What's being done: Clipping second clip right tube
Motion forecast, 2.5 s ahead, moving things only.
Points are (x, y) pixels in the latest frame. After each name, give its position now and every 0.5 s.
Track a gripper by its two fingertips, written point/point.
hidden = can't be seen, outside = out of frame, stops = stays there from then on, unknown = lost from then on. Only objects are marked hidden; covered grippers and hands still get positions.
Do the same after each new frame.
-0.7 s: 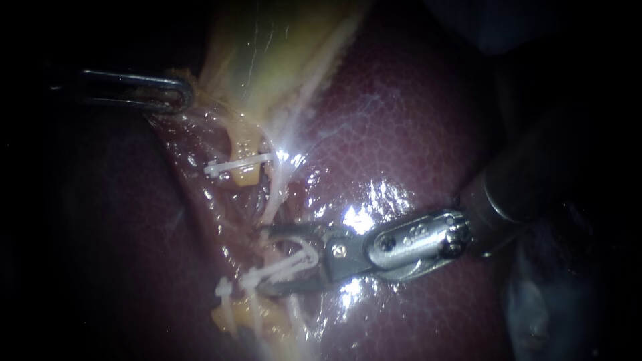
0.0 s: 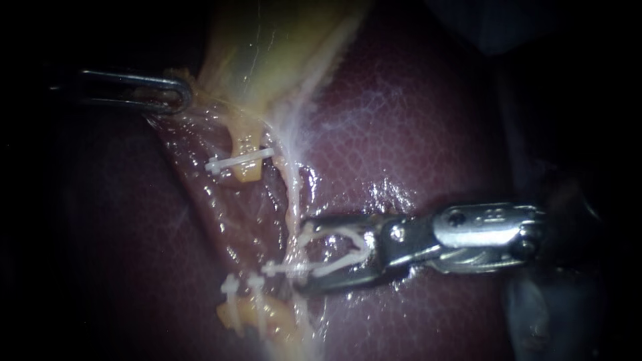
white surgical clip: (337, 250) (323, 249) (308, 248) (294, 248) stops
right gripper: (303, 224)/(298, 287) (289, 226)/(284, 282) (274, 228)/(269, 277) (260, 230)/(255, 273) (258, 237)/(256, 263) (252, 244)/(251, 262)

